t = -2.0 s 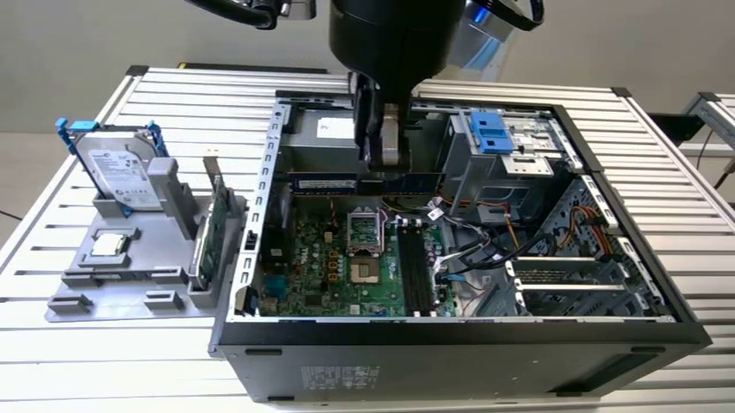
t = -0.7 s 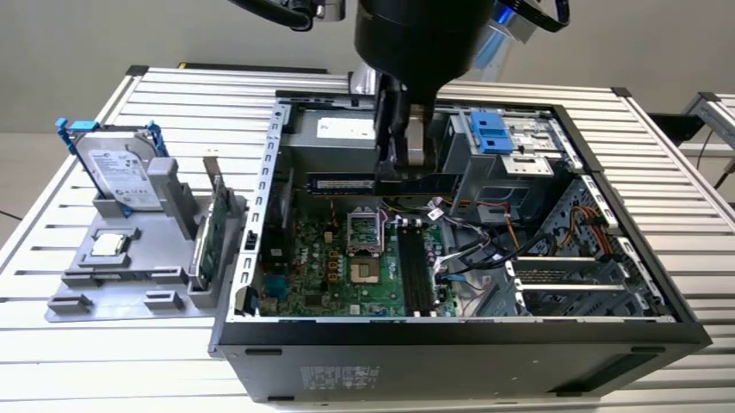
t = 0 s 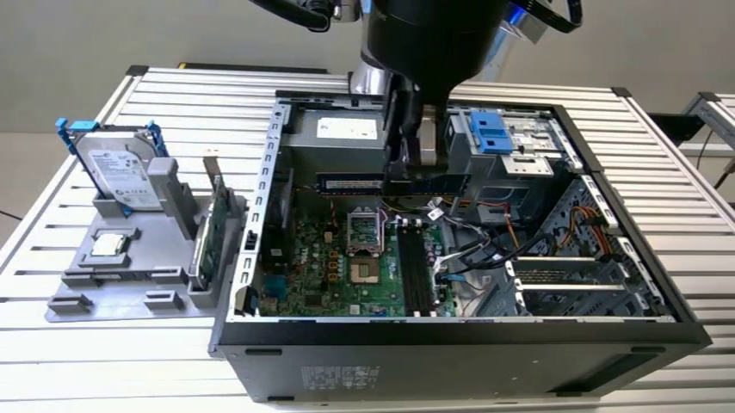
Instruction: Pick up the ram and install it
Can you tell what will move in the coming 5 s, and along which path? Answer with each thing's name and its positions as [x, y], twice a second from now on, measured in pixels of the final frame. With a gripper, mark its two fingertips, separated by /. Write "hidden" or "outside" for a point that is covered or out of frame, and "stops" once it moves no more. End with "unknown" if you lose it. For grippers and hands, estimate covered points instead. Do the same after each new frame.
RAM stick: [393, 185] [399, 185] [405, 185] [412, 185] [418, 185] [425, 185] [433, 185] [440, 185] [446, 185] [453, 185] [459, 185]
gripper: [393, 188]/[393, 188] [399, 188]/[399, 188] [404, 188]/[404, 188] [410, 188]/[410, 188] [418, 188]/[418, 188] [424, 188]/[424, 188] [432, 188]/[432, 188] [439, 188]/[439, 188] [445, 188]/[445, 188] [451, 188]/[451, 188] [456, 188]/[456, 188]

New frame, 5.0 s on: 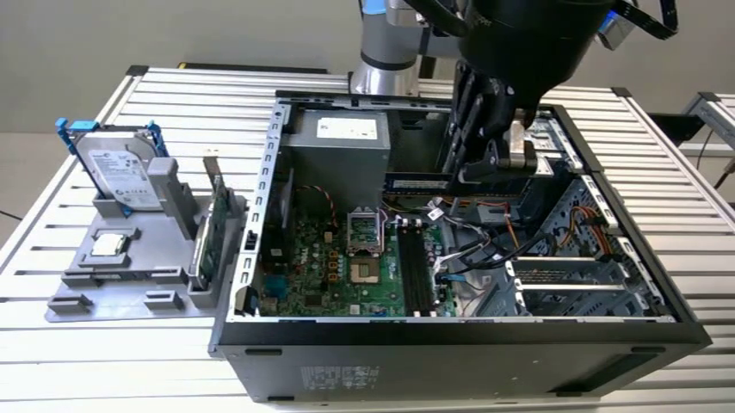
RAM stick: [459, 185] [464, 185] [468, 185] [470, 185] [472, 185] stops
gripper: [456, 188]/[456, 188] [461, 188]/[461, 188] [465, 188]/[465, 188] [467, 188]/[467, 188] [472, 189]/[472, 189] stops

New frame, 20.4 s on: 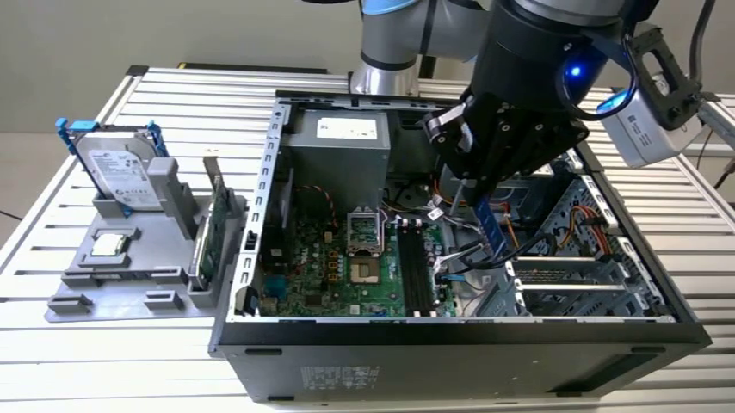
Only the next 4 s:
RAM stick: [477, 195] [475, 198] [475, 202] [474, 205] [473, 209] [472, 212] [472, 215] [471, 218] [470, 221]
gripper: [475, 198]/[475, 198] [473, 201]/[473, 201] [472, 204]/[472, 204] [472, 207]/[472, 207] [472, 210]/[472, 210] [472, 213]/[472, 213] [472, 215]/[472, 215] stops

